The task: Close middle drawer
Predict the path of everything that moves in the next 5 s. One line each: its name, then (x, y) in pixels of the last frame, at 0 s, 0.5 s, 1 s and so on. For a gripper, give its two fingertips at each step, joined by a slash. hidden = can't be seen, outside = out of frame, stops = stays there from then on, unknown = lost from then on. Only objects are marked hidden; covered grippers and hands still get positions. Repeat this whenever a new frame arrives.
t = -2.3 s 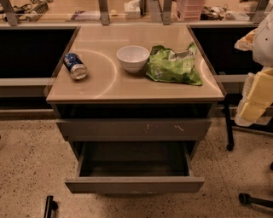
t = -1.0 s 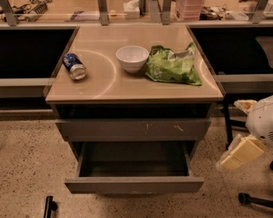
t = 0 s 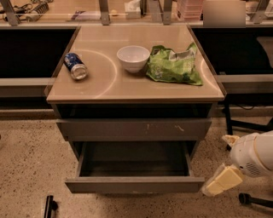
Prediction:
robot gripper: (205, 192)/(223, 138) (195, 197)/(211, 156) (194, 186)/(203, 165) (197, 178)/(199, 172) (196, 177)/(197, 173) (183, 174)/(184, 171) (174, 175)/(175, 172) (172, 179)/(173, 176) (172, 185)/(172, 182) (171, 192)/(172, 189) (171, 192)/(172, 190)

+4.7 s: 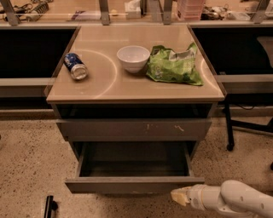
grey drawer: (134, 166) (134, 162) (134, 158) (134, 154) (134, 150) (134, 146) (134, 143) stops
robot gripper: (171, 195)/(172, 192) (171, 191)/(172, 189) (171, 188)/(172, 185) (170, 183)/(171, 181) (169, 178)/(170, 175) (167, 172)/(168, 170) (166, 167)/(167, 164) (167, 167)/(168, 164) (169, 172)/(170, 169) (171, 177)/(172, 174) (171, 177)/(172, 174)

